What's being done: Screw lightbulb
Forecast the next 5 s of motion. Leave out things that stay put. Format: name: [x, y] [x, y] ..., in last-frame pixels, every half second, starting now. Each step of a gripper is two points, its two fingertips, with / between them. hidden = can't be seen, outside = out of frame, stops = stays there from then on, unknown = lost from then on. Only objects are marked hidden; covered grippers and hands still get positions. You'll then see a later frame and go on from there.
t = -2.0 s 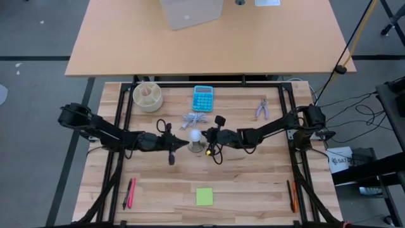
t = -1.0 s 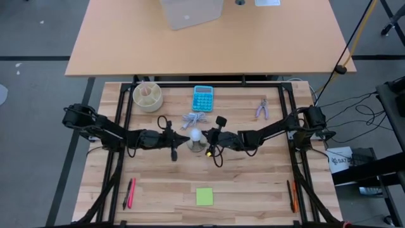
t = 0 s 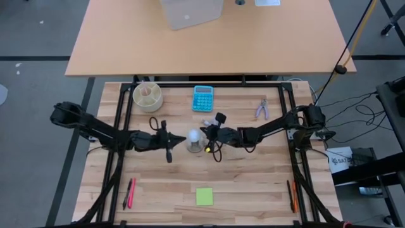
bundled white power cord: [213, 126] [213, 126] [213, 127] [206, 163] [206, 163] [206, 163] [207, 163] [207, 163] [207, 162] [208, 162] [212, 163]
robot's left gripper: [186, 138]/[186, 138] [188, 139]/[188, 139] [188, 134]/[188, 134] [185, 128]/[185, 128] [179, 122]/[179, 122] [171, 129]/[171, 129] [172, 137]/[172, 137] [180, 140]/[181, 144] [182, 140]/[184, 146] [190, 138]/[192, 147] [201, 137]/[202, 144]
robot's right gripper: [200, 129]/[200, 129] [198, 130]/[198, 130] [198, 132]/[198, 132] [199, 141]/[199, 141] [203, 141]/[203, 141] [208, 131]/[208, 131] [206, 127]/[206, 127] [206, 127]/[206, 127] [207, 127]/[207, 127] [205, 128]/[205, 128] [215, 125]/[216, 123]

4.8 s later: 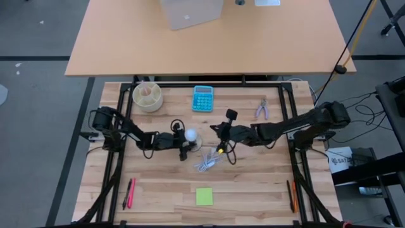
white light bulb: [191, 135] [206, 135] [211, 135] hidden [211, 135] [211, 135] [211, 135] [211, 135] hidden hidden [211, 139]
silver lamp base: [192, 144] [207, 144] [211, 144] stops
bundled white power cord: [209, 161] [216, 164] [220, 165] [220, 164] [220, 164] [220, 164] [220, 164] [220, 165] [219, 165] stops
robot's left gripper: [195, 135]/[197, 144] [210, 137]/[211, 144] [214, 136]/[216, 143] [214, 136]/[216, 144] [214, 136]/[216, 143] [214, 135]/[216, 143] [215, 137]/[216, 144] [215, 139]/[216, 147] [215, 141]/[216, 148] stops
robot's right gripper: [210, 127]/[210, 127] [219, 134]/[220, 126] [218, 139]/[219, 123] [212, 139]/[212, 124] [210, 142]/[210, 128] [209, 140]/[210, 129] [211, 141]/[211, 130] [213, 141]/[209, 131] [213, 140]/[206, 131] [214, 139]/[205, 131] [213, 144]/[209, 132]

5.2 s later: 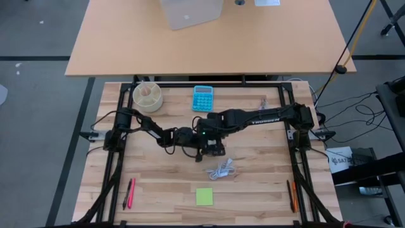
robot's right gripper: [211, 145]/[210, 131] [206, 144]/[212, 133] [205, 143]/[215, 135] [207, 144]/[214, 134] [210, 145]/[211, 132] [213, 145]/[207, 133] [213, 147]/[209, 134] [212, 150]/[213, 137] [212, 150]/[213, 139] [214, 150]/[212, 139] [215, 148]/[208, 139]

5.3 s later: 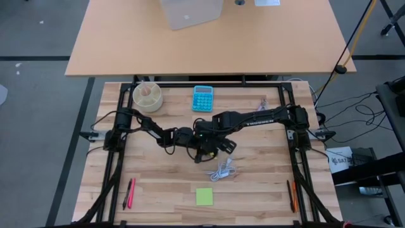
robot's right gripper: [216, 147]/[206, 140] [215, 148]/[205, 139] [216, 152]/[208, 137] [211, 153]/[210, 137] [207, 150]/[214, 136] [206, 147]/[216, 136] [207, 146]/[215, 137] [208, 146]/[214, 137] [210, 147]/[212, 136] [212, 147]/[209, 137] [214, 146]/[206, 138]

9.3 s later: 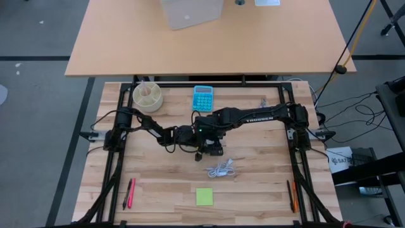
robot's right gripper: [210, 146]/[209, 135] [212, 144]/[205, 135] [210, 145]/[204, 132] [211, 153]/[208, 138] [205, 152]/[212, 138] [207, 148]/[217, 137] [206, 144]/[214, 136] [208, 145]/[213, 135] [211, 146]/[210, 135] [213, 145]/[208, 135] [216, 140]/[206, 133]

